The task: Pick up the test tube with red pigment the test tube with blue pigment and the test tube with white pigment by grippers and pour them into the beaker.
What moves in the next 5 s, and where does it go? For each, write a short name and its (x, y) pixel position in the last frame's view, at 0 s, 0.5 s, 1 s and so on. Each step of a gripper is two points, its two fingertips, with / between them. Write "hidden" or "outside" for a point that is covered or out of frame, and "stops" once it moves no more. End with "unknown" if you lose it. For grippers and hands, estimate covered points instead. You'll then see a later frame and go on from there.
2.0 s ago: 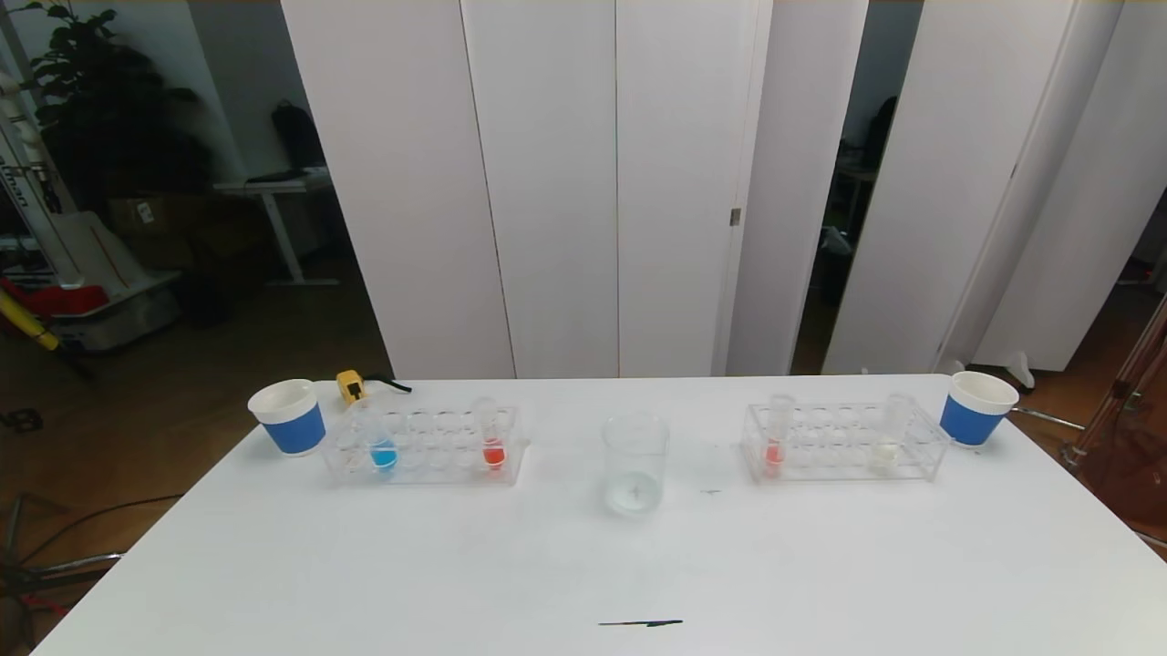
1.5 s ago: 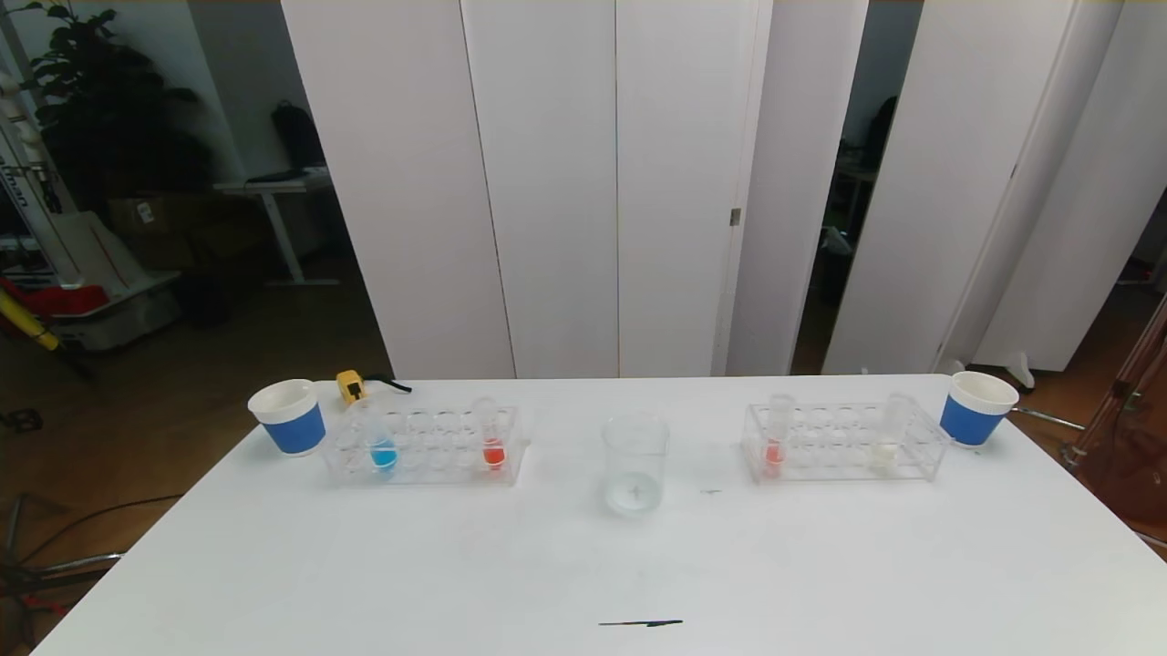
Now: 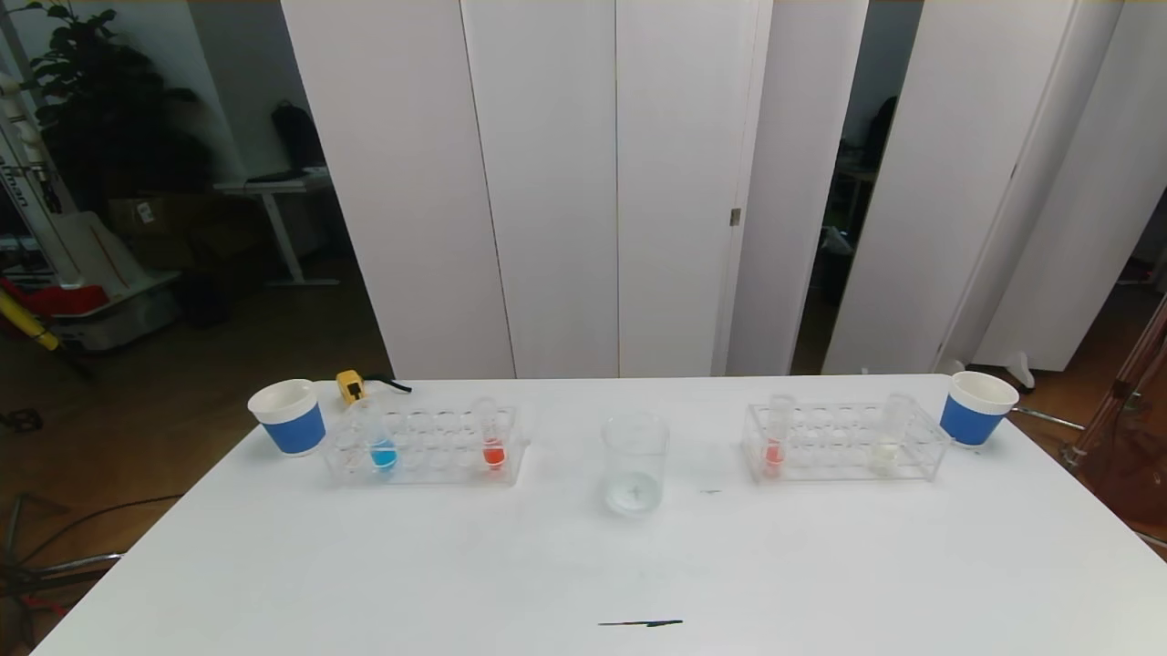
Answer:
right gripper: outside outside outside outside (870, 346)/(981, 337) (812, 416)/(911, 409) (775, 434)/(864, 429) (755, 415)/(835, 413) (742, 411)/(817, 409) (734, 409)/(808, 409) (743, 407)/(800, 407)

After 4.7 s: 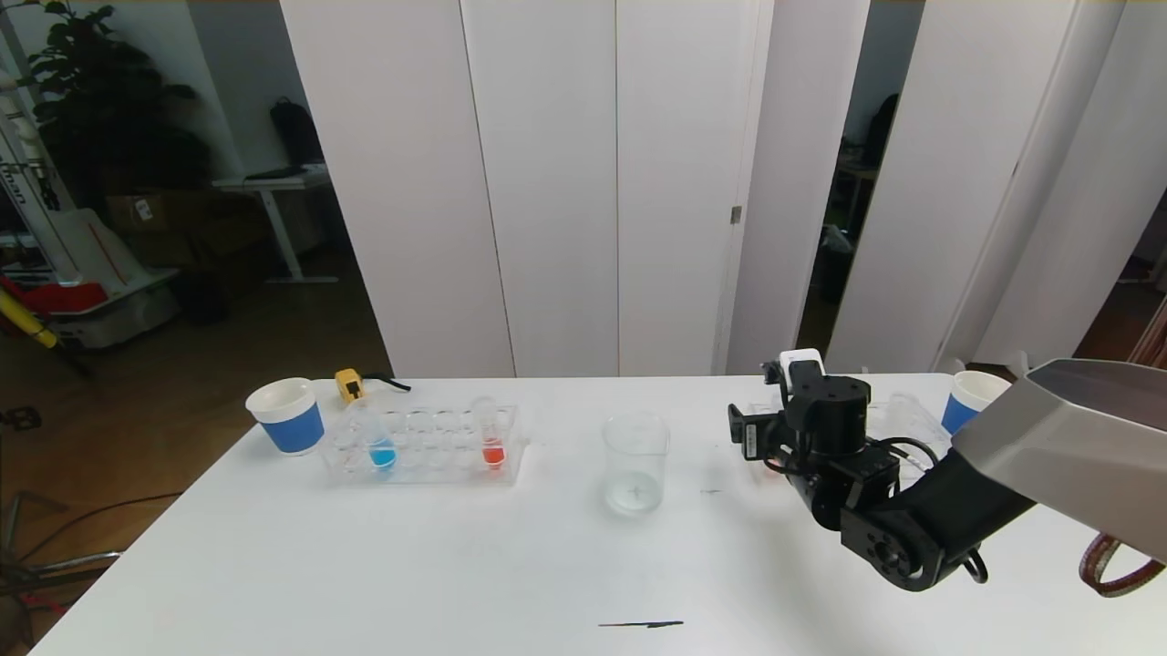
test tube with pale red liquid: (777, 437) (777, 437) (777, 426) (777, 398) (771, 366) (750, 324) (714, 300) (674, 298) (663, 296) (665, 306) (665, 318)
right gripper: (731, 408)/(806, 408) (748, 407)/(797, 407) (758, 396)/(792, 396) (757, 372)/(793, 369) (750, 343)/(785, 338) (723, 304)/(756, 294) (684, 281)/(713, 268) (642, 278)/(665, 261) (628, 283)/(644, 260) (629, 302)/(641, 274) (628, 324)/(636, 292)

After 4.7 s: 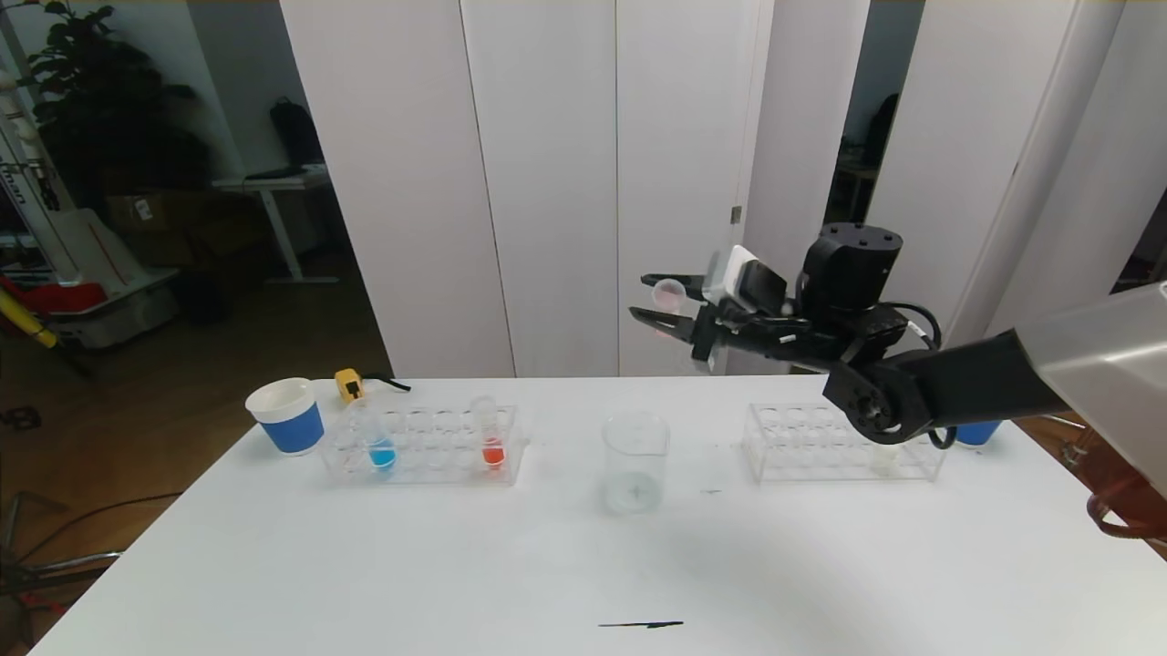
test tube with pale red liquid: (666, 310) (664, 325) (669, 331) (665, 337) (659, 340) (656, 340) (658, 339) (660, 337) (659, 336) (657, 329) (656, 324)
right gripper: (629, 310)/(640, 279) (627, 337)/(633, 303) (634, 342)/(639, 307) (632, 349)/(634, 317) (626, 353)/(629, 322) (625, 354)/(626, 324) (627, 354)/(627, 326) (629, 354)/(629, 326) (628, 352)/(628, 325) (626, 347)/(624, 320) (625, 342)/(623, 318)

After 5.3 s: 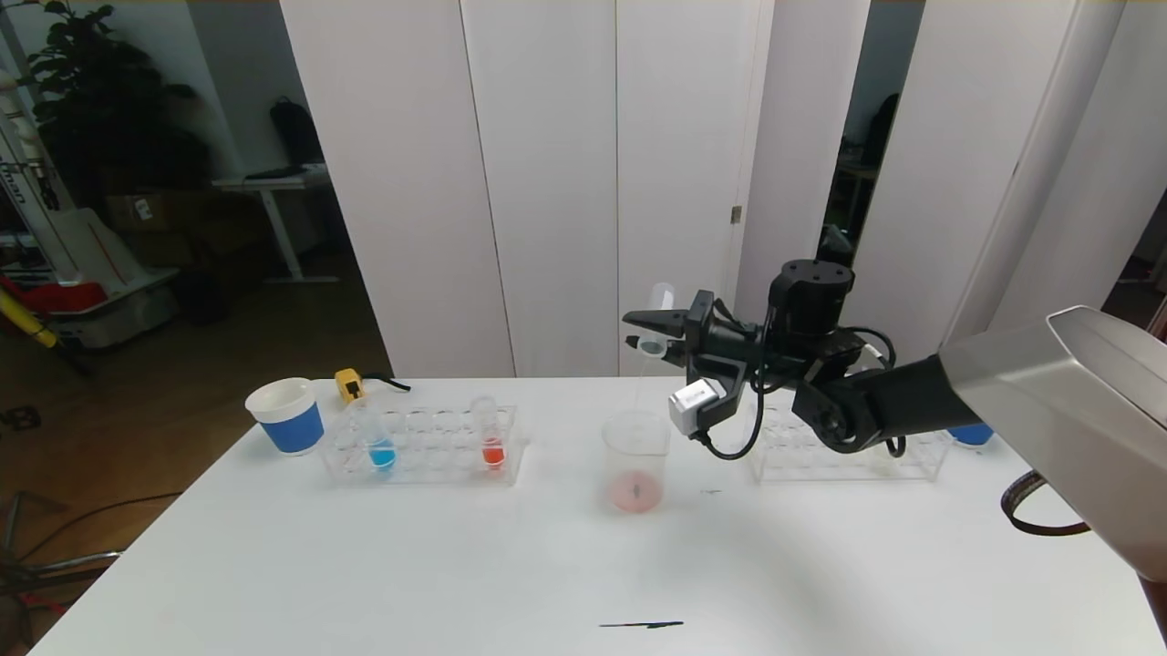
test tube with pale red liquid: (656, 321) (658, 315) (663, 301) hidden (764, 213) (865, 190) (1017, 185) (1058, 249) (1022, 338) (1001, 378) (996, 388)
right gripper: (625, 339)/(622, 317) (627, 334)/(622, 313) (630, 318)/(628, 291) (658, 267)/(661, 241) (713, 213)/(740, 203) (839, 166)/(878, 169) (997, 157)/(1030, 166) (1044, 221)/(1073, 231) (1012, 311)/(1043, 318) (994, 348)/(1025, 354) (989, 355)/(1021, 361)

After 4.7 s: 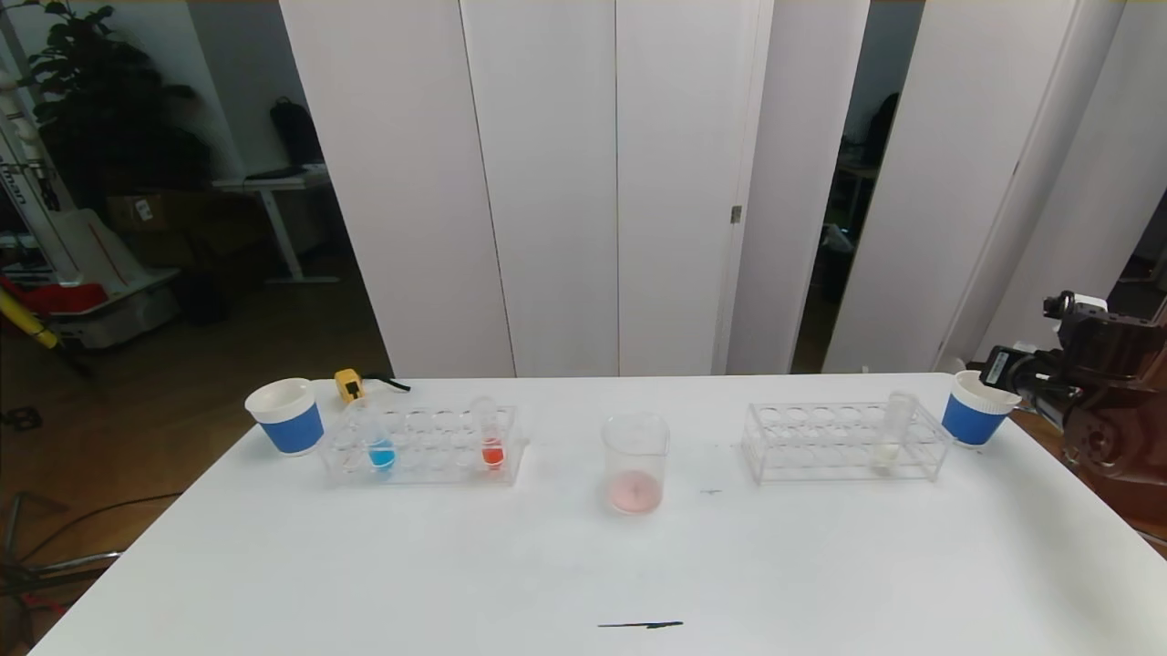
right gripper: (990, 355)/(1021, 361) (987, 355)/(1023, 361) (966, 350)/(1047, 361) (1026, 275)/(1097, 286) (1085, 200)/(1147, 210) outside outside outside outside outside outside

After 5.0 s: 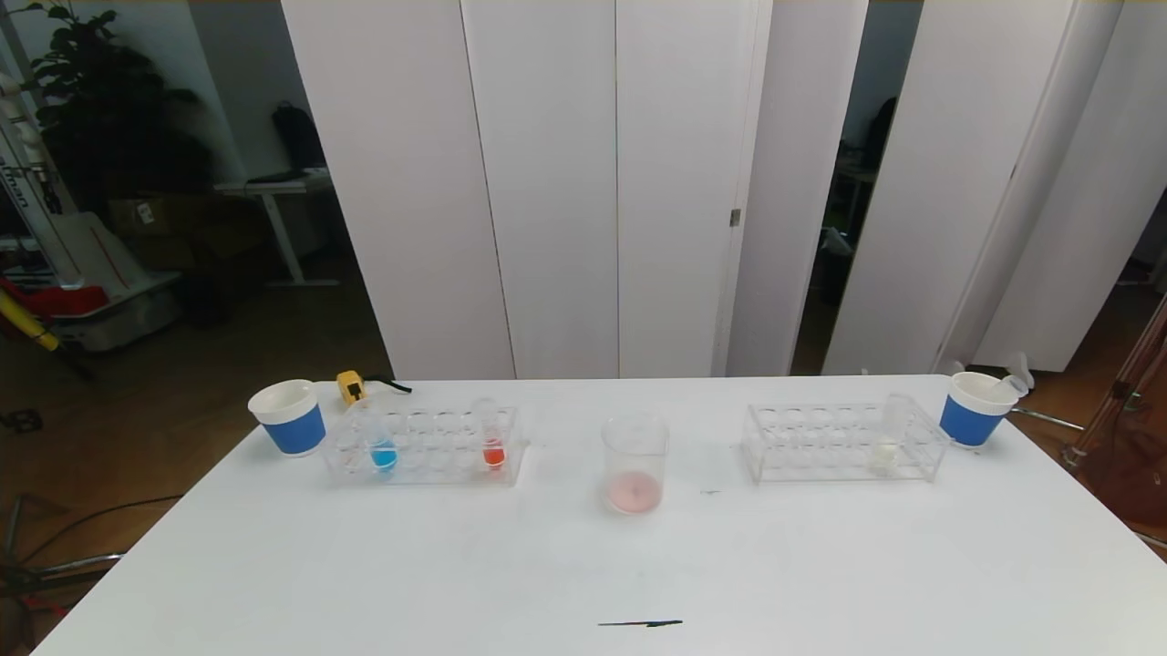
left gripper: outside outside outside outside outside outside outside (42, 253)/(0, 266) (115, 279)/(53, 289) (252, 328)/(153, 332) (349, 378)/(235, 379)

